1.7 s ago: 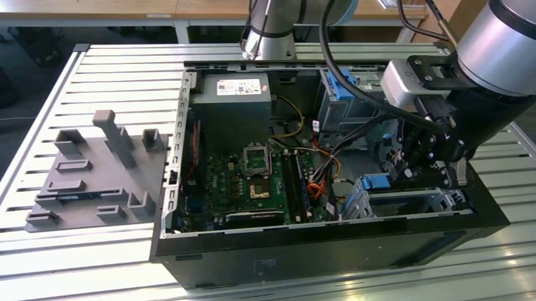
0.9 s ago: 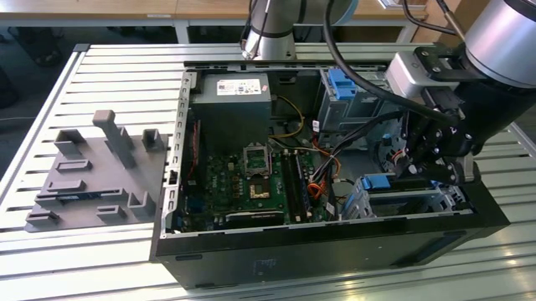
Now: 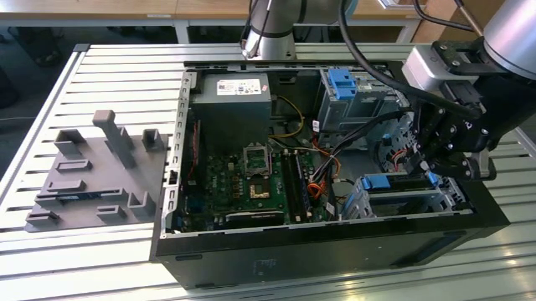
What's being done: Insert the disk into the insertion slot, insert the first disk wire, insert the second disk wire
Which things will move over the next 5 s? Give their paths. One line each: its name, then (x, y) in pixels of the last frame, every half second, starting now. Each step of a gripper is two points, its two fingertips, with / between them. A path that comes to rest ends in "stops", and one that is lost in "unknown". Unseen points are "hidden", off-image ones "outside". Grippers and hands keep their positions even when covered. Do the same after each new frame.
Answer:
gripper: (414, 170)/(414, 170) (415, 167)/(415, 168) (418, 162)/(418, 163) (416, 157)/(417, 158) (416, 155)/(418, 160) (415, 153)/(417, 160) (413, 149)/(416, 158) (411, 145)/(415, 153) stops

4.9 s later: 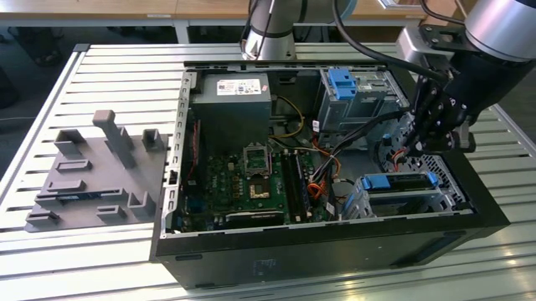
gripper: (410, 146)/(412, 154) (411, 150)/(412, 153) (411, 150)/(412, 153) (411, 152)/(413, 155) (413, 156)/(415, 159) (414, 158)/(416, 161) (414, 158)/(415, 162) (415, 162)/(417, 166) (417, 165)/(418, 169) (415, 167)/(417, 171) (414, 169)/(416, 173)

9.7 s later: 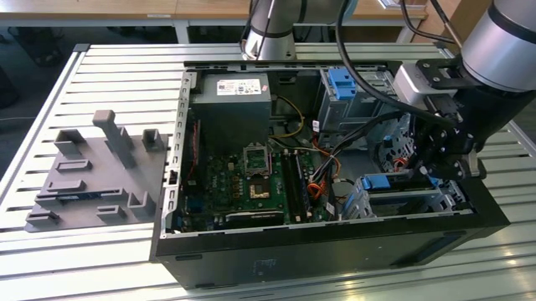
gripper: (412, 168)/(416, 176) (414, 171)/(414, 171) (415, 170)/(415, 171) (415, 170)/(415, 170) (415, 169)/(415, 170) (416, 169)/(416, 169) (415, 168)/(416, 169) (413, 168)/(413, 169) (408, 168)/(408, 168) (407, 165)/(407, 165) (406, 162)/(407, 163)

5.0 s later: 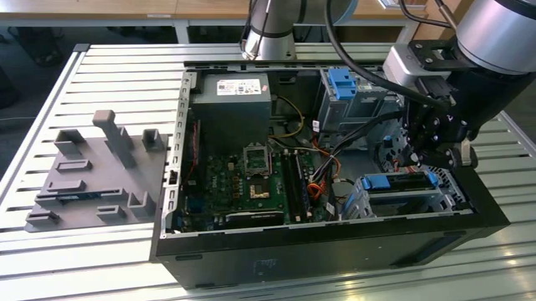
gripper: (406, 162)/(407, 163) (400, 163)/(400, 163) (395, 160)/(396, 161) (390, 151)/(390, 152) (386, 146)/(386, 146) (385, 142)/(385, 143) (384, 139)/(384, 140) (382, 139)/(383, 140) (382, 137)/(384, 142) (381, 138)/(385, 146) (383, 142)/(386, 150)

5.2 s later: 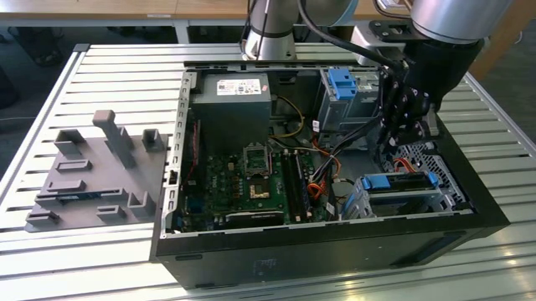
gripper: (383, 143)/(387, 151) (384, 147)/(388, 154) (386, 149)/(390, 156) (389, 153)/(390, 155) (391, 154)/(393, 157) (390, 153)/(391, 156) (392, 158)/(393, 161) (394, 163)/(395, 166) (396, 168)/(397, 170) stops

